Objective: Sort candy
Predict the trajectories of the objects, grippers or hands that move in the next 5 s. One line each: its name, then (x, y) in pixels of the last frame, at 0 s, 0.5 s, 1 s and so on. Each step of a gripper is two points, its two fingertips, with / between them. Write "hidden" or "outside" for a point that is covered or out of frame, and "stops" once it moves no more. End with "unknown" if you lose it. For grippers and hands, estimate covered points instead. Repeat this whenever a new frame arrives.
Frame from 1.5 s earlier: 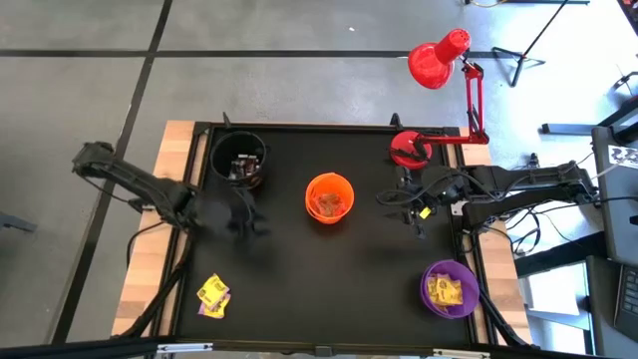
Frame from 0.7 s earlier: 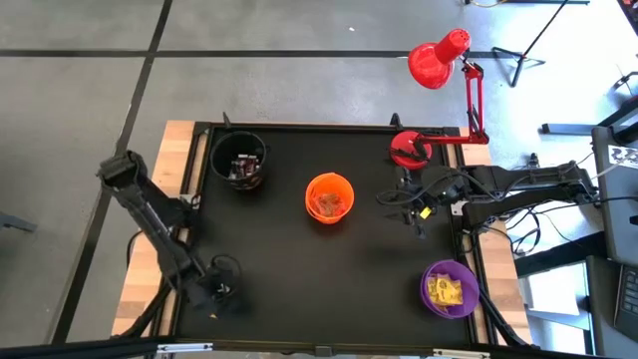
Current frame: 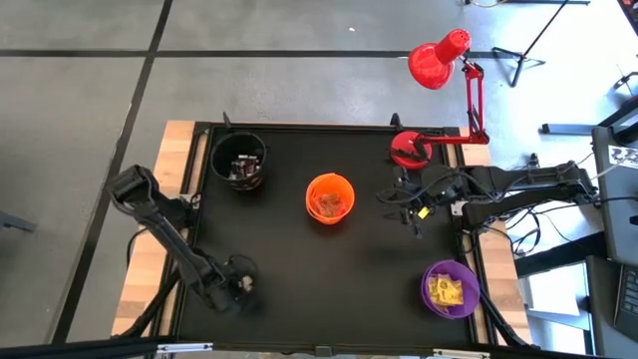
yellow candy packet: (236, 277) (237, 273) (237, 268) (237, 266) hidden hidden hidden (249, 258) (246, 252) (243, 248) (243, 245)
left gripper: (244, 279)/(238, 285) (249, 271)/(240, 280) (254, 262)/(241, 276) (251, 258)/(239, 272) (247, 258)/(238, 268) (244, 257)/(238, 265) (244, 256)/(242, 262) (248, 255)/(252, 260) (246, 252)/(250, 255) (239, 251)/(243, 254) (237, 249)/(241, 252)

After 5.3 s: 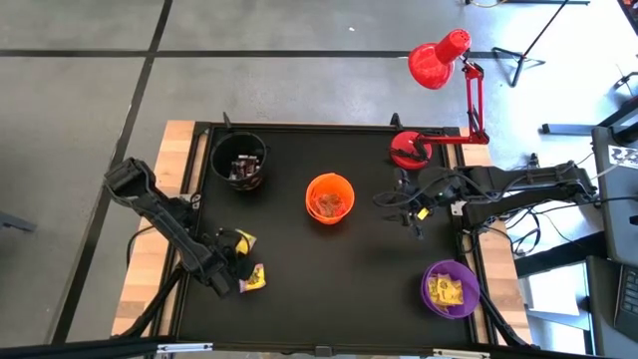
yellow candy packet: (243, 242) (262, 242) (281, 242) (300, 238) (318, 233) (331, 231) (336, 225) (336, 225) (334, 226) (345, 235) (379, 252)
left gripper: (237, 246)/(241, 249) (255, 247)/(259, 250) (274, 248)/(276, 251) (292, 244)/(294, 247) (309, 240)/(311, 243) (323, 238)/(324, 241) (328, 232)/(329, 235) stops
right gripper: (382, 203)/(383, 218) (381, 203)/(382, 218) (380, 203)/(381, 218) (374, 209)/(376, 224) (369, 220)/(372, 236) (369, 227)/(372, 245) (361, 223)/(364, 241) (346, 218)/(348, 233) (340, 224)/(341, 233) (350, 234)/(351, 237) (383, 248)/(385, 251)

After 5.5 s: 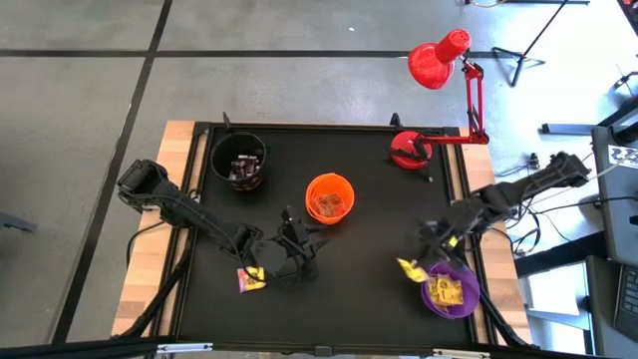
yellow candy packet: (413, 270) (429, 276) (445, 282) (444, 277) (438, 268) (434, 264) (434, 266) (436, 267) hidden hidden (408, 246)
purple bucket: (450, 289) (450, 289) (450, 289) (447, 281) (444, 271) (443, 266) (445, 268) (445, 267) (438, 264) (424, 254) (417, 248)
right gripper: (417, 262)/(420, 265) (432, 268)/(435, 270) (447, 273)/(450, 275) (443, 268)/(448, 273) (435, 259)/(442, 268) (428, 254)/(436, 266) (426, 256)/(435, 267) (425, 259)/(435, 270) (418, 255)/(426, 268) (405, 245)/(411, 259) (398, 237)/(403, 251)

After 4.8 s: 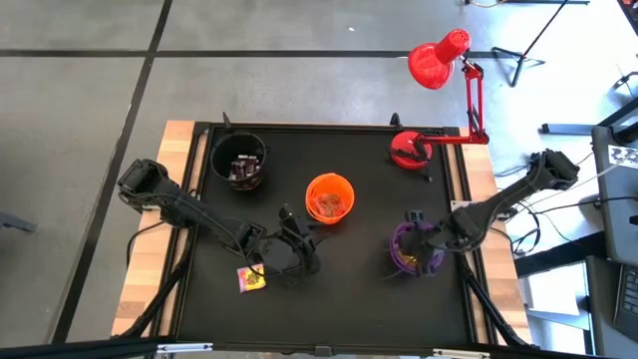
yellow and pink candy packet: (251, 278) (251, 278) (251, 278) (251, 278) (251, 276) (253, 274) (254, 273) (255, 271) (257, 267) (259, 263) (259, 261)
left gripper: (323, 221)/(331, 234) (310, 232)/(312, 246) (267, 257)/(271, 272) (246, 267)/(261, 278) (243, 266)/(263, 274) (245, 263)/(264, 271) (247, 262)/(264, 268) (249, 263)/(262, 267) (252, 261)/(262, 264) (258, 258)/(269, 260) (258, 256)/(273, 258)

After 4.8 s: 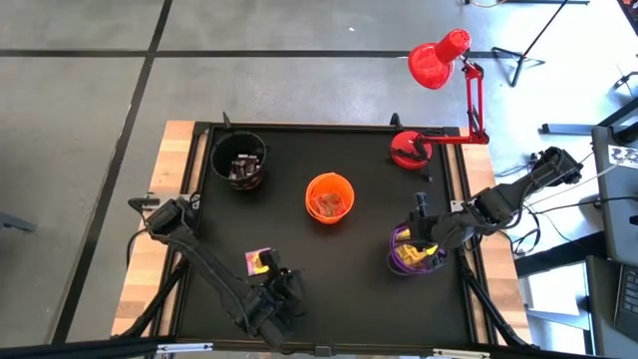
yellow and pink candy packet: (259, 261) (259, 260) (258, 258) (256, 255) (259, 253) (260, 252) (262, 251) (263, 252) (266, 249) (270, 244) (289, 239)
left gripper: (262, 256)/(275, 257) (252, 256)/(269, 259) (249, 254)/(265, 258) (248, 252)/(263, 256) (250, 251)/(263, 255) (248, 249)/(263, 254) (246, 247)/(263, 254) (251, 245)/(264, 255) (259, 242)/(268, 251) (267, 240)/(272, 246) (285, 239)/(289, 244)

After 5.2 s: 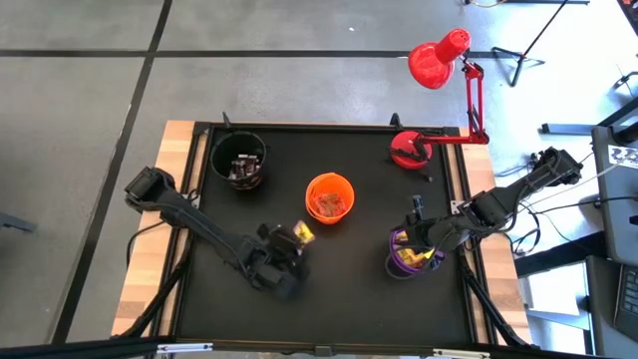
yellow and pink candy packet: (301, 235) (328, 237) (337, 236) (347, 234) (347, 235) (346, 235) (353, 235) (393, 250) (409, 244) (411, 249) (412, 250)
left gripper: (297, 238)/(300, 242) (323, 241)/(326, 244) (333, 241)/(335, 244) (343, 240)/(345, 243) (343, 240)/(345, 243) (342, 240)/(345, 244) (339, 234)/(347, 246) (330, 232)/(339, 242) (330, 230)/(339, 240) stops
right gripper: (392, 229)/(395, 244) (389, 221)/(391, 236) (381, 228)/(384, 242) (373, 235)/(377, 248) (354, 232)/(357, 243) (351, 235)/(352, 238) (361, 235)/(362, 238) (399, 246)/(401, 249) (415, 241)/(417, 244) (414, 236)/(420, 248) (415, 230)/(421, 245)

